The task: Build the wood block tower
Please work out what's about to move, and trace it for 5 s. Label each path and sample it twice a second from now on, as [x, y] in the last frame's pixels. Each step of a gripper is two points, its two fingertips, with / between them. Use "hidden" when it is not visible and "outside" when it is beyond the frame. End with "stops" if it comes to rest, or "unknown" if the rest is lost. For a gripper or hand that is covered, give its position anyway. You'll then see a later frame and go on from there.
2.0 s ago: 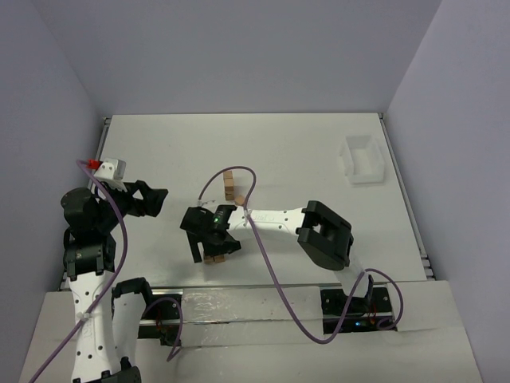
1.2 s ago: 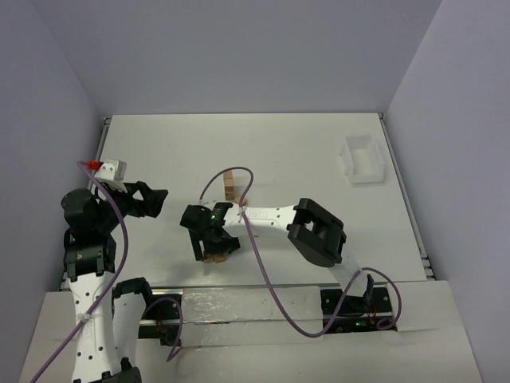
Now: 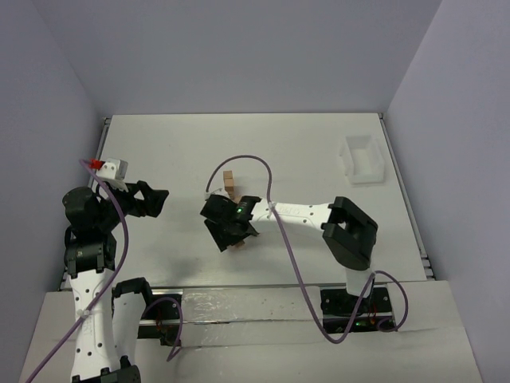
small wooden cube: [231, 243] hidden hidden hidden [280, 201] stops
small wooden cube: [238, 243] hidden [284, 194] stops
right gripper: [223, 250]/[242, 239] [264, 222]/[274, 214] [282, 208]/[290, 199] [281, 206]/[290, 193] [281, 205]/[292, 188] [299, 193]/[309, 184] [303, 190]/[312, 185] [297, 190]/[306, 185] [292, 191]/[300, 185] stops

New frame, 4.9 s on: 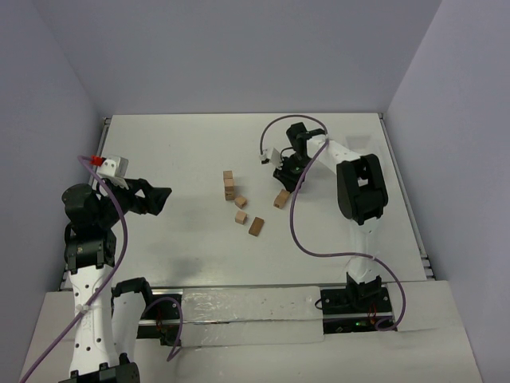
small wooden cube: [280, 202] [277, 205] [277, 205] [277, 205] [277, 205] [277, 205] [277, 205] [279, 206] [280, 207] [271, 179] [253, 178]
small wooden cube: [284, 195] [282, 199] [282, 199] [282, 199] [282, 199] [282, 199] [282, 199] [283, 199] [284, 200] [274, 173] hidden
right gripper: [290, 191]/[298, 186] [291, 190]/[303, 176] [296, 175]/[312, 164] [284, 203]/[298, 190] [279, 205]/[291, 191] [277, 209]/[289, 194] [276, 209]/[288, 194] [276, 209]/[287, 195] [278, 210]/[287, 197] [271, 182]/[279, 170] [254, 182]/[258, 168]

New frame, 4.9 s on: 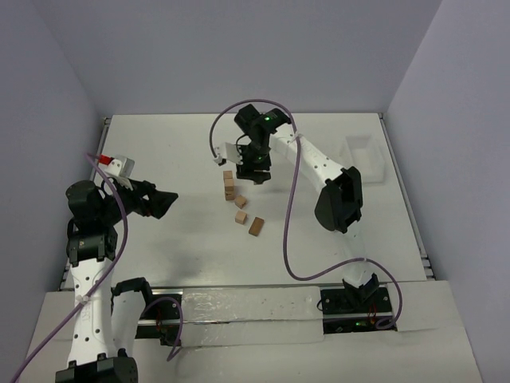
small wooden cube: [256, 179] [240, 173] hidden hidden hidden hidden hidden [206, 219] stops
left gripper: [178, 194]/[159, 218] [175, 192]/[156, 216] [163, 183]/[145, 207] [143, 170]/[126, 195] [141, 170]/[124, 195] [142, 171]/[124, 196] [142, 172]/[124, 196] [142, 172]/[124, 196] [142, 171]/[124, 196] [147, 173]/[126, 198] [182, 205]/[159, 215]
right gripper: [257, 183]/[262, 169] [240, 177]/[243, 164] [227, 196]/[229, 183] [207, 215]/[207, 202] [205, 221]/[203, 208] [204, 224]/[203, 210] [204, 226]/[202, 211] [205, 225]/[203, 210] [208, 219]/[206, 202] [228, 181]/[231, 166] [280, 176]/[295, 164]

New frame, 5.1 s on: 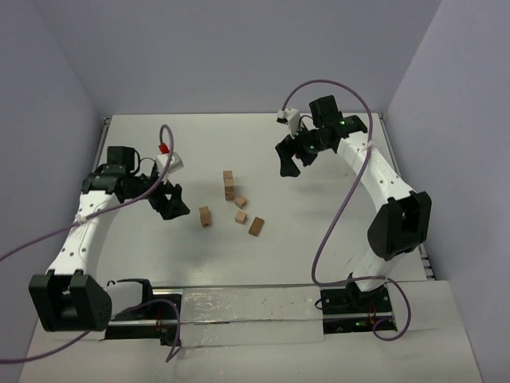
left gripper: [190, 211]/[166, 219] [197, 205]/[192, 223] [206, 207]/[201, 223] [210, 209]/[205, 225] [213, 211]/[207, 226] [214, 209]/[206, 223] [220, 192]/[212, 207] [231, 165]/[223, 182] [237, 161]/[227, 179] [239, 162]/[228, 181] [241, 162]/[229, 180]
right gripper: [290, 176]/[308, 164] [289, 181]/[308, 169] [288, 183]/[307, 172] [288, 184]/[307, 172] [288, 184]/[307, 172] [288, 184]/[307, 173] [288, 186]/[307, 174] stops

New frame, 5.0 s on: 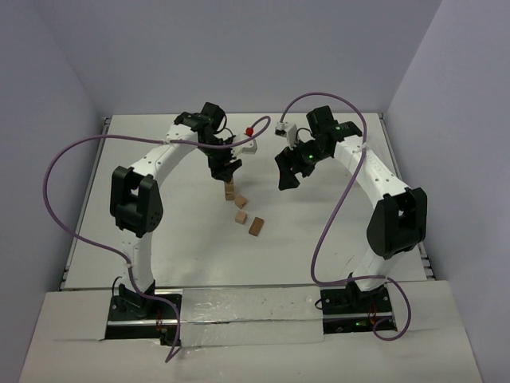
left gripper: [241, 162]/[229, 180] [241, 163]/[229, 181] [241, 164]/[229, 182] [242, 165]/[230, 183] [242, 167]/[230, 186] [242, 167]/[230, 185] [205, 147]/[184, 164] [184, 145]/[162, 164] [169, 156]/[149, 176] stops
right gripper: [288, 188]/[307, 175] [288, 188]/[307, 175] [288, 188]/[306, 174] [288, 188]/[306, 174] [288, 188]/[306, 174] [287, 188]/[306, 173] [276, 192]/[296, 183] [262, 198]/[281, 193] [246, 202]/[264, 198] [242, 207]/[260, 203] [240, 208]/[256, 204]

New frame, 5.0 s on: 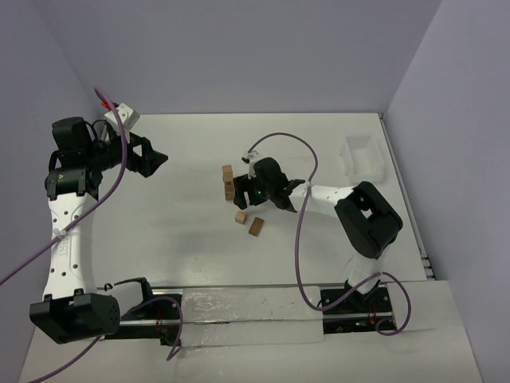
small wooden cube: [241, 217] [241, 217] [241, 217] [241, 217] [240, 219] [238, 222] [236, 224] [233, 228] stops
left gripper: [167, 157]/[147, 176] [167, 158]/[146, 177] [167, 158]/[146, 177] [167, 158]/[145, 178] [167, 158]/[145, 178] [167, 158]/[145, 178] [167, 158]/[145, 178] [167, 158]/[145, 178] [167, 158]/[145, 178] [183, 183]/[164, 200] [219, 229]/[214, 242]
right gripper: [240, 208]/[256, 204] [240, 208]/[253, 204] [240, 208]/[250, 204] [243, 209]/[252, 206] [245, 215]/[255, 212] [243, 218]/[254, 215] [243, 220]/[255, 216] [242, 224]/[259, 217] [240, 222]/[259, 213] [254, 213]/[273, 206] [287, 190]/[308, 187]

